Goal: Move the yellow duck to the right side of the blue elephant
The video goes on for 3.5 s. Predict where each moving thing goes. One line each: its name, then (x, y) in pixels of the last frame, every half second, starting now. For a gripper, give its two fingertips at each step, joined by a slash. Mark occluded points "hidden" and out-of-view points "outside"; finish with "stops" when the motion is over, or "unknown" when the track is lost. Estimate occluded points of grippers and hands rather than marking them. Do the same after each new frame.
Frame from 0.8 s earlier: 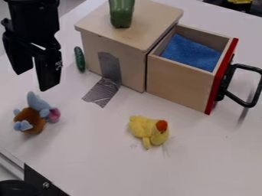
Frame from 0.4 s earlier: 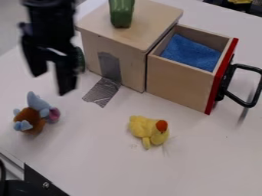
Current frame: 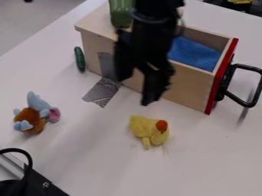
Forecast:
yellow plush duck: (149, 131) (149, 131) (149, 131) (146, 134) (142, 120) (124, 111) (95, 124) (72, 135)
black robot gripper: (124, 78)/(150, 102) (133, 95)/(157, 119) (142, 111)/(163, 135) (143, 124)/(160, 144) (140, 113)/(155, 129) (122, 104)/(137, 121) (92, 117)/(108, 134) (68, 127)/(85, 144)

